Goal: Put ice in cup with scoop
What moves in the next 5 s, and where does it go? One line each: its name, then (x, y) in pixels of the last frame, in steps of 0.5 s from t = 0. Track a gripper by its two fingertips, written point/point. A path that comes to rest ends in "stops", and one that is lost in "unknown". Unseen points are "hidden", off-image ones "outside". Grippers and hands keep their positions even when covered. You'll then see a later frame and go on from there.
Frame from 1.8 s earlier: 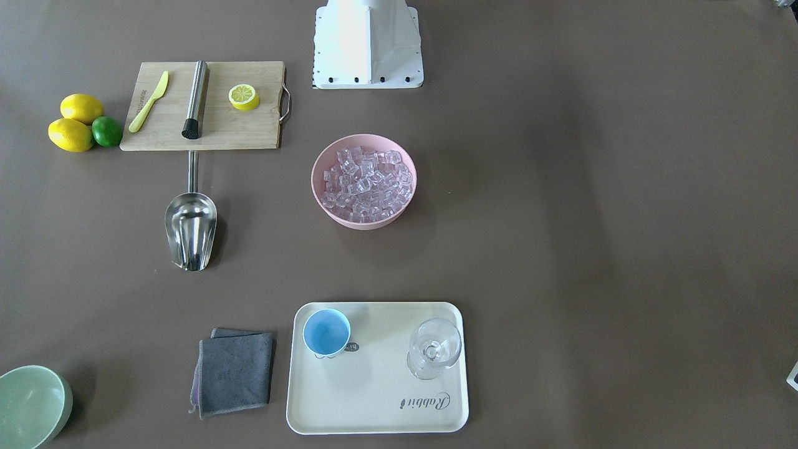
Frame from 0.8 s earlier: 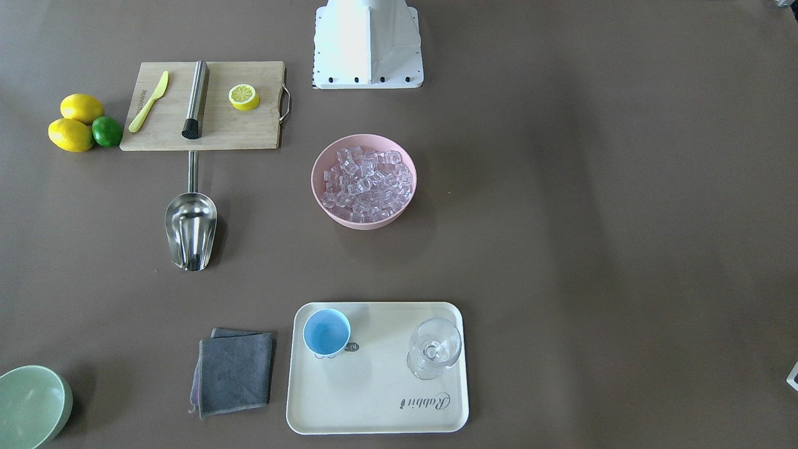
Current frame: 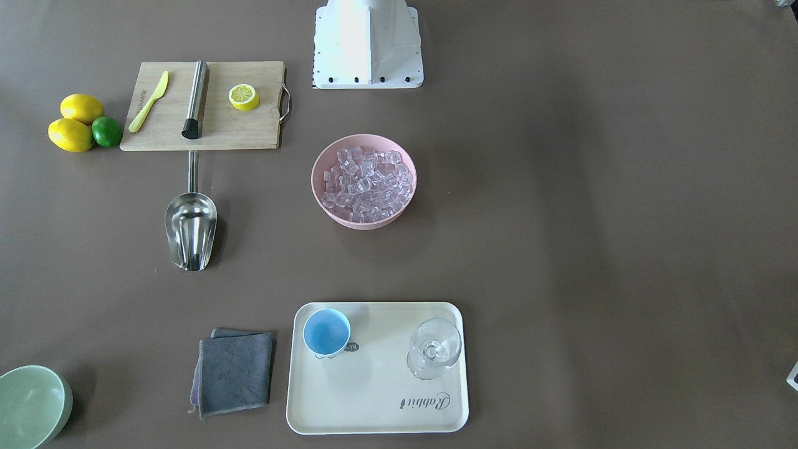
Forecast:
metal scoop: (191, 218) (191, 218) (191, 218) (191, 218) (191, 218) (191, 218) (191, 218) (188, 219) (174, 220) (159, 220) (146, 218)
robot's left gripper: outside outside outside/(770, 145) (762, 172)/(714, 148) (684, 182)/(643, 151) (604, 185)/(575, 150) (567, 184)/(543, 148) (517, 184)/(502, 148) (489, 185)/(477, 150) (471, 190)/(459, 154) (451, 197)/(441, 161)
robot's right gripper: outside (32, 163)/outside (159, 168)/(108, 171) (210, 162)/(165, 165) (215, 172)/(172, 175) (214, 174)/(176, 175) (213, 172)/(179, 174) (204, 172)/(194, 173) (204, 166)/(194, 167) (156, 175)/(145, 177) (128, 170)/(116, 175)

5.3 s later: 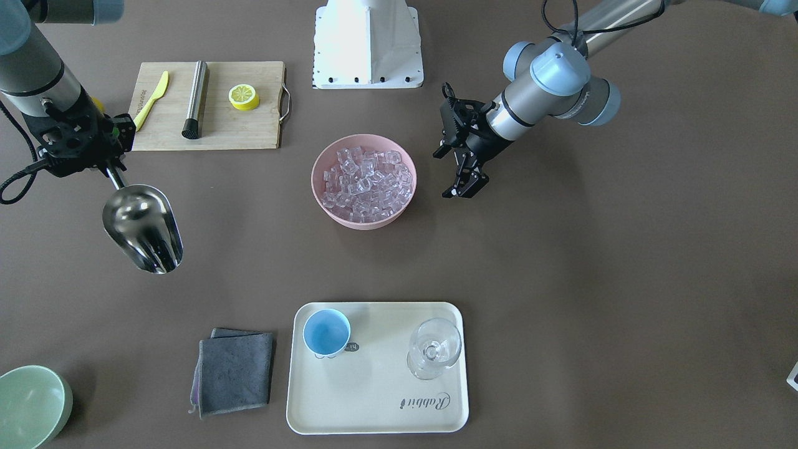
metal scoop: (137, 217) (160, 191) (182, 165) (205, 140) (246, 127) (284, 115) (298, 122) (309, 129) (318, 135) (327, 142) (335, 150)
robot's left gripper: (442, 199)/(433, 163) (431, 202)/(423, 167) (428, 204)/(420, 169) stops
robot's right gripper: (103, 162)/(91, 168) (75, 151)/(64, 159) (78, 147)/(69, 157) (137, 99)/(129, 108) (197, 69)/(190, 78) (228, 63)/(221, 72) (244, 70)/(239, 80) (260, 85)/(256, 95) (270, 92)/(267, 102) (278, 103)/(274, 113) (283, 115)/(280, 124)

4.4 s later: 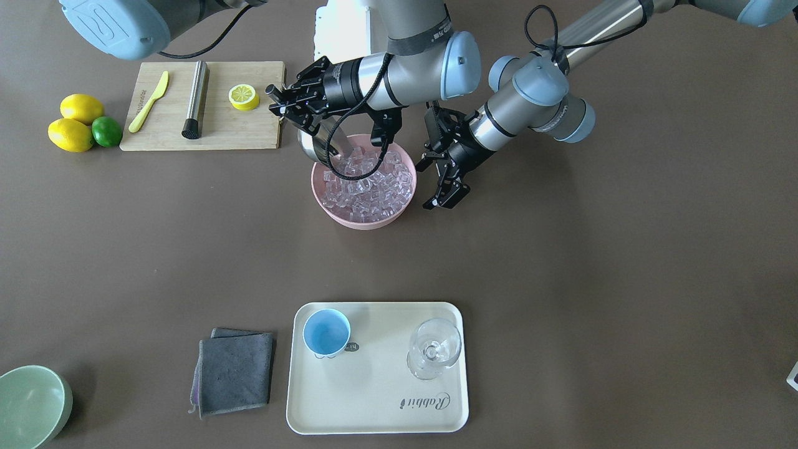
metal scoop: (324, 140) (333, 148) (342, 156) (344, 163) (331, 164) (319, 166) (320, 163) (320, 160) (324, 156) (332, 151) (334, 149)
pink bowl of ice: (363, 181) (365, 182) (366, 183) (365, 183) (355, 180) (347, 176) (349, 170) (350, 164) (354, 159) (362, 156) (365, 156)
cluster of clear ice cubes: (358, 180) (363, 181) (368, 183) (370, 183) (363, 179) (357, 175) (359, 168) (360, 160) (360, 154) (357, 150) (355, 148)
single clear ice cube: (393, 160) (398, 164) (404, 169) (405, 171) (398, 167) (390, 162) (391, 153) (391, 143) (395, 137) (406, 135) (413, 136)
robot's right gripper: (276, 100)/(272, 110) (281, 110)/(278, 120) (290, 128)/(288, 138) (289, 144)/(287, 154) (270, 151)/(269, 160) (257, 155)/(256, 165) (262, 164)/(262, 173) (271, 168)/(272, 176) (277, 166)/(278, 174) (282, 160)/(283, 169) (285, 150)/(287, 159)

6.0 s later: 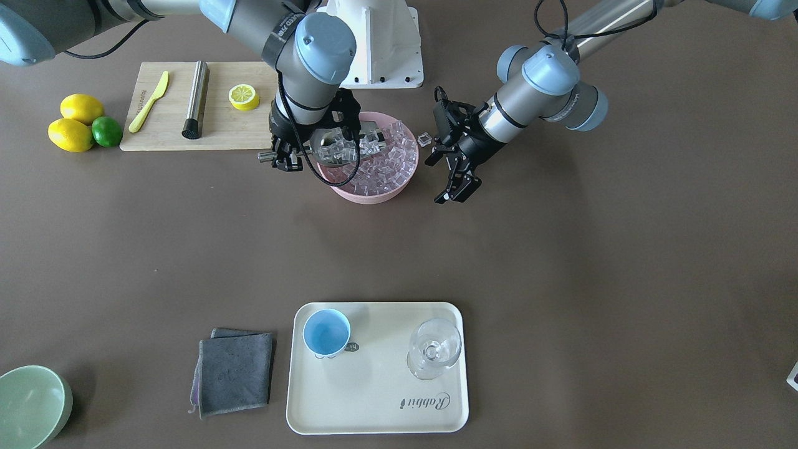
metal scoop: (334, 148) (326, 154) (323, 165) (304, 191) (291, 203) (282, 210) (273, 217) (288, 238) (302, 257) (314, 260) (327, 263)
cluster of clear ice cubes: (350, 147) (345, 153) (341, 170) (320, 203) (303, 221) (290, 231) (277, 241) (291, 261) (304, 280) (316, 283) (327, 287)
robot's left gripper: (439, 204)/(429, 169) (448, 196)/(437, 161) (487, 186)/(473, 149) (549, 181)/(528, 142) (639, 178)/(605, 144) (697, 176)/(656, 147) (773, 161)/(723, 142) outside outside outside outside
robot's right gripper: (275, 156)/(277, 165) (265, 161)/(267, 171) (262, 157)/(260, 167) (263, 160)/(255, 167) (267, 171)/(256, 175) (272, 170)/(260, 172) (280, 166)/(268, 168) (279, 168)/(267, 170) (317, 194)/(305, 195) (342, 201)/(331, 202) (341, 193)/(330, 194)

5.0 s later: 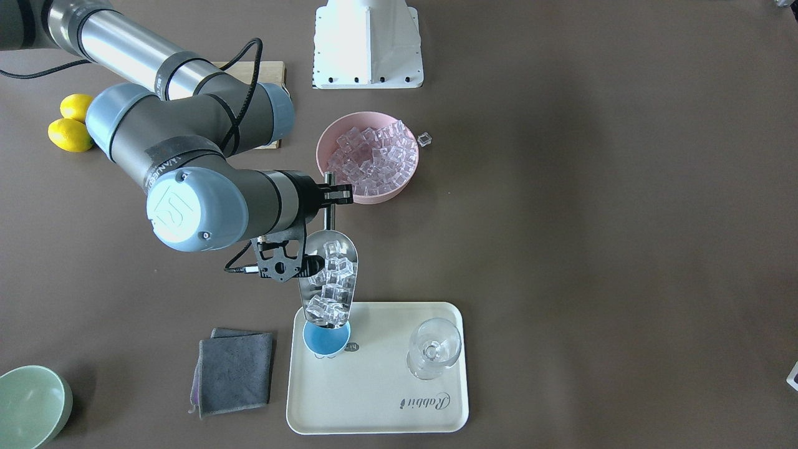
metal scoop: (328, 263) (327, 259) (326, 254) (326, 250) (327, 246) (327, 243) (324, 243) (302, 238) (246, 220) (209, 201) (197, 195)
cluster of clear ice cubes: (328, 287) (327, 287) (327, 289) (328, 306) (329, 324) (329, 336) stops
robot's right gripper: (341, 193)/(330, 194) (340, 187)/(330, 188) (341, 183)/(330, 183) (344, 177)/(333, 177) (345, 173)/(335, 173) (344, 172)/(334, 172) (342, 173)/(332, 172) (328, 167)/(317, 168) (260, 162)/(249, 163) (223, 144)/(213, 145) (211, 141)/(201, 142)

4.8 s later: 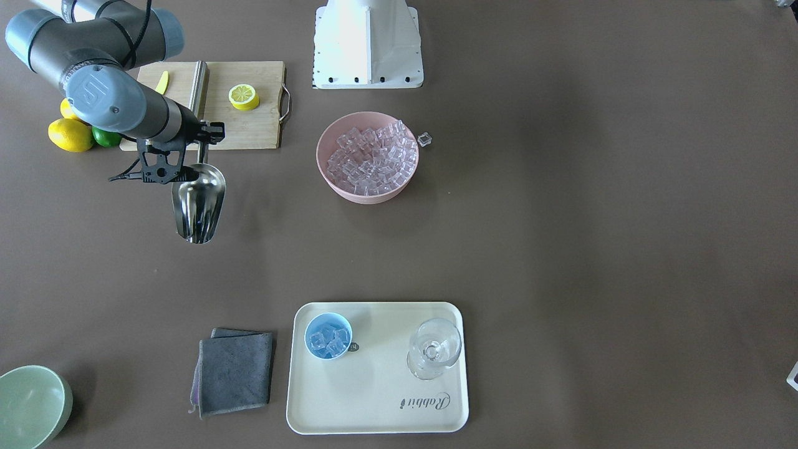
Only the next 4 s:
metal scoop: (199, 192) (193, 199) (187, 205) (185, 212) (185, 219) (188, 224) (193, 227) stops
robot's right gripper: (214, 141)/(205, 141) (208, 146)/(198, 146) (200, 154)/(190, 155) (197, 163)/(187, 164) (199, 173)/(189, 174) (202, 174)/(192, 174) (207, 176)/(197, 177) (214, 180)/(192, 181) (224, 177)/(181, 181)

